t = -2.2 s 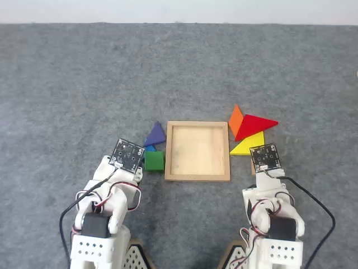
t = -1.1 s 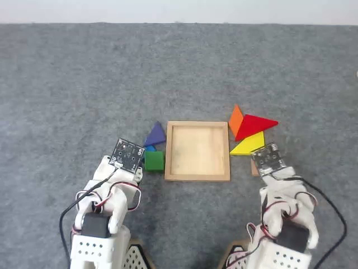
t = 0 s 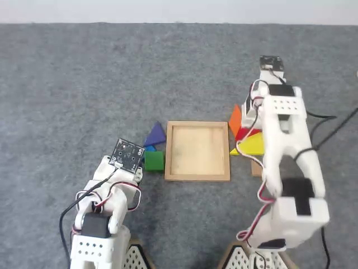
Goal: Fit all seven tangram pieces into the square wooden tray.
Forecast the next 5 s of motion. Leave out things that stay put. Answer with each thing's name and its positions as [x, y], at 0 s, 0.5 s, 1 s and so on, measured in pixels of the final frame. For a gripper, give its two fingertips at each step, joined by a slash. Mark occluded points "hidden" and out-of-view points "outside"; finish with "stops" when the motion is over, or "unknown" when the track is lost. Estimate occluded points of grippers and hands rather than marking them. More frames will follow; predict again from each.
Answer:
large red triangle: [253, 126] [255, 125] [257, 123] [266, 113] [274, 105] hidden [270, 113] [270, 113] [269, 112] [266, 110] [262, 107]
right gripper: [256, 118]/[263, 118] [251, 120]/[265, 123] [249, 123]/[265, 127] [262, 120]/[278, 124] [270, 118]/[286, 120] [260, 118]/[275, 115] [256, 110]/[274, 107] [253, 111]/[272, 109] [253, 113]/[274, 111] [257, 108]/[277, 107] [256, 100]/[276, 101]

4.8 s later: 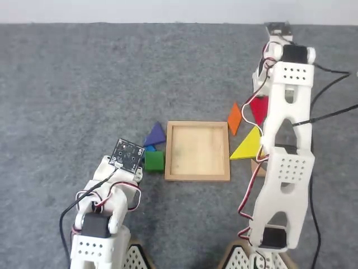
large red triangle: [262, 107] [262, 107] [262, 107] [263, 107] [267, 106] [275, 110] [291, 112] [291, 115] [294, 115] hidden [296, 116]
right gripper: [262, 99]/[281, 98] [251, 100]/[270, 104] [250, 97]/[268, 105] [251, 100]/[270, 107] [258, 104]/[276, 112] [262, 116]/[281, 120] [289, 113]/[306, 119] [270, 101]/[290, 105] [279, 112]/[298, 117] [282, 114]/[301, 119] [288, 98]/[307, 103]

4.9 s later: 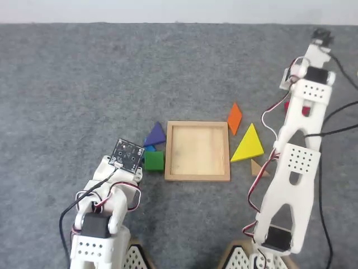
large red triangle: [297, 113] [290, 129] [287, 140] [287, 143] [287, 143] [287, 142] [281, 136] [276, 134] stops
right gripper: [290, 94]/[308, 100] [283, 114]/[302, 115] [287, 120]/[304, 115] [289, 130]/[299, 117] [286, 146]/[291, 127] [286, 151]/[290, 131] [284, 144]/[290, 127] [284, 146]/[292, 129] [277, 148]/[285, 129] [270, 145]/[279, 125] [270, 142]/[278, 123]

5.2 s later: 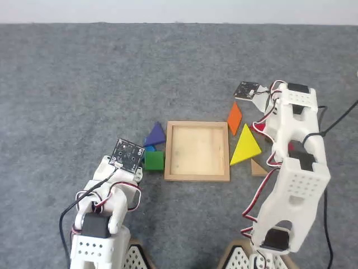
large red triangle: [274, 133] [272, 129] [260, 121] [240, 123] [218, 132] [197, 142] [193, 145] [190, 148] [186, 150] [180, 150] [180, 150]
right gripper: [270, 141]/[277, 123] [268, 136]/[276, 120] [256, 127]/[265, 112] [235, 129]/[247, 117] [212, 137]/[226, 130] [188, 146]/[206, 143] [185, 146]/[202, 143] [181, 146]/[199, 142] [176, 147]/[195, 142] [171, 146]/[192, 138] [190, 129]/[209, 121]

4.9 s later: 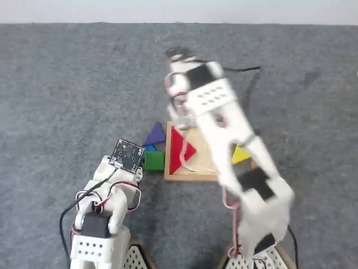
right gripper: [186, 127]/[205, 119] [205, 137]/[225, 131] [225, 147]/[245, 144] [232, 154]/[254, 152] [232, 153]/[255, 151] [236, 147]/[258, 146] [235, 151]/[256, 150] [234, 152]/[256, 151] [236, 146]/[257, 145] [235, 148]/[255, 146] [231, 153]/[252, 152]

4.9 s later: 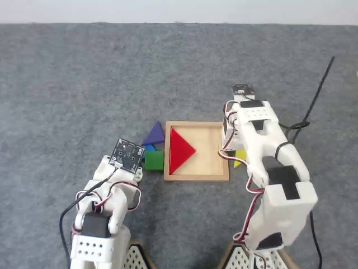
large yellow triangle: [244, 147] [245, 143] [246, 143] [246, 143] [245, 140] [244, 138] [243, 136] [243, 137] [242, 136] [242, 133] [242, 130]
orange parallelogram: hidden [232, 117] [231, 116] hidden hidden [226, 110] [225, 109] [225, 109] [224, 109] [221, 107] [218, 105]
right gripper: [231, 154]/[252, 152] [233, 151]/[253, 149] [239, 143]/[258, 141] [232, 150]/[251, 146] [232, 148]/[252, 145] [234, 143]/[253, 141] [235, 139]/[253, 136] [234, 140]/[252, 137] [234, 140]/[252, 136] [235, 139]/[252, 134] [235, 138]/[252, 131]

